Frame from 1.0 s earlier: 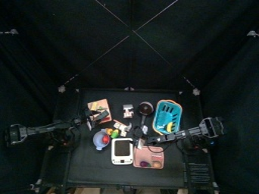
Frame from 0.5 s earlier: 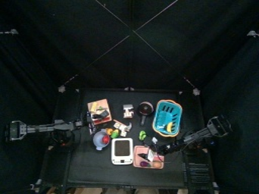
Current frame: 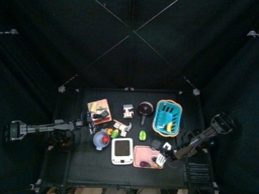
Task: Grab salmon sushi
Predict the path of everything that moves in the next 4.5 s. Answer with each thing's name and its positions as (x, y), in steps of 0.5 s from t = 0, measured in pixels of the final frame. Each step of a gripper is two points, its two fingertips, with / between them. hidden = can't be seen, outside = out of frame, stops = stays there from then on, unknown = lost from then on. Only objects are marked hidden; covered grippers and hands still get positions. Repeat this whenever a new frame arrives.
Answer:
right gripper: (152, 160)/(153, 158) (154, 163)/(157, 154) (152, 163)/(156, 154) stops

